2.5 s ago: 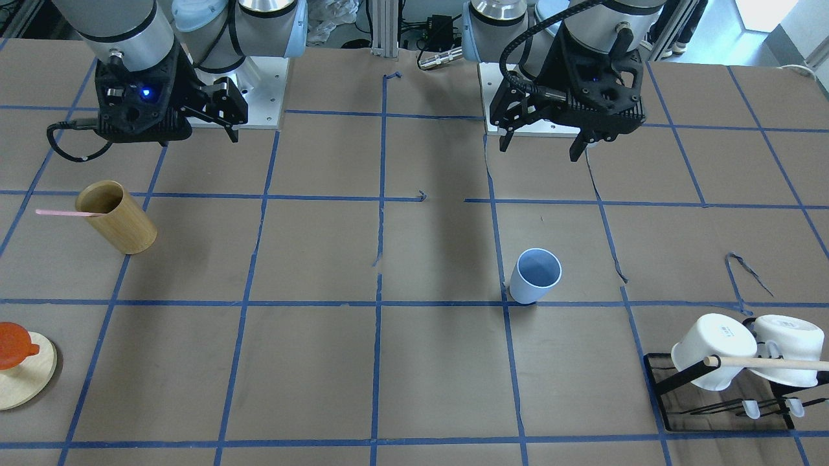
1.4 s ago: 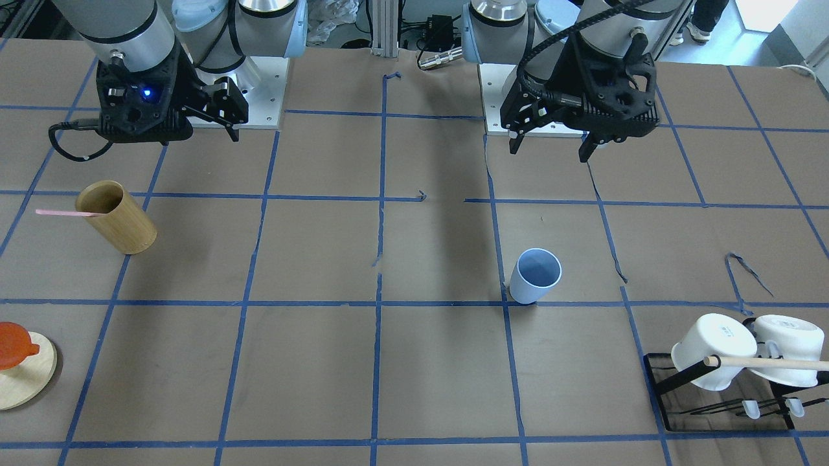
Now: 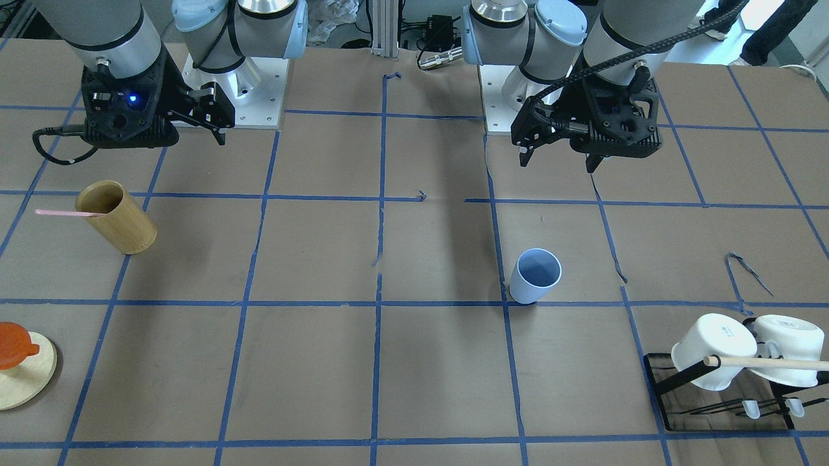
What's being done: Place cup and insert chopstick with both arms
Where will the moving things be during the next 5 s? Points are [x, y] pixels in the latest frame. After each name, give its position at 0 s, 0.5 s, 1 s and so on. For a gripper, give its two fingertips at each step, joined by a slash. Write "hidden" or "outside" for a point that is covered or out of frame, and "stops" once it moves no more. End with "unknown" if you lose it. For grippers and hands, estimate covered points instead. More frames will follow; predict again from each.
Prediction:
light blue cup: [534, 276] [534, 276] [534, 276] [532, 277] [519, 285] [505, 293] [477, 301] [394, 309] [371, 306] stops
robot's left gripper: [585, 168]/[524, 163] [582, 185]/[522, 180] [573, 219]/[516, 215] [553, 261]/[502, 258] [536, 276]/[497, 274] [511, 280]/[507, 280] [460, 301]/[457, 301] [369, 311]/[366, 312] [367, 303]/[355, 306] [379, 293]/[326, 301] [401, 210]/[334, 211]
robot's right gripper: [221, 140]/[157, 142] [206, 143]/[141, 145] [144, 152]/[81, 155] [103, 168]/[45, 171] [88, 179]/[33, 184] [75, 212]/[20, 216] [72, 222]/[33, 224] [67, 221]/[44, 222] [66, 220]/[48, 221] [60, 219]/[55, 220] [59, 207]/[54, 208]

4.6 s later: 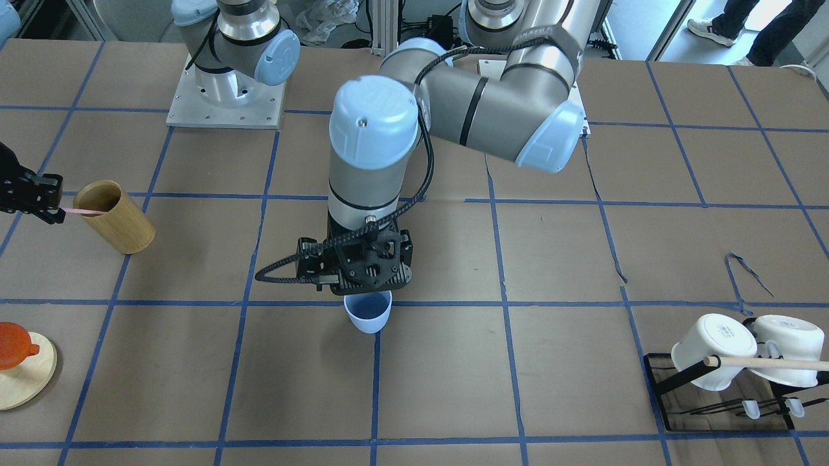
pink chopstick: [78, 211] [87, 198] [158, 202] [229, 205] [291, 213] [329, 236] [359, 254] [359, 256] [358, 260] [352, 270] [347, 281]
robot's left gripper: [381, 279]/[322, 286] [418, 187]/[351, 187] [516, 153]/[452, 147] [543, 143]/[481, 136] [572, 150]/[509, 145] [578, 151]/[516, 146] [580, 151]/[517, 147] [586, 153]/[524, 149] stops
robot's right gripper: [60, 218]/[55, 218] [58, 199]/[52, 199] [20, 157]/[13, 158] [101, 159]/[93, 159] [302, 206]/[295, 207] [352, 233]/[345, 234] [355, 246]/[348, 247] [355, 248]/[348, 248] [363, 248]/[340, 251] [368, 221]/[302, 227] [302, 186]/[235, 186]

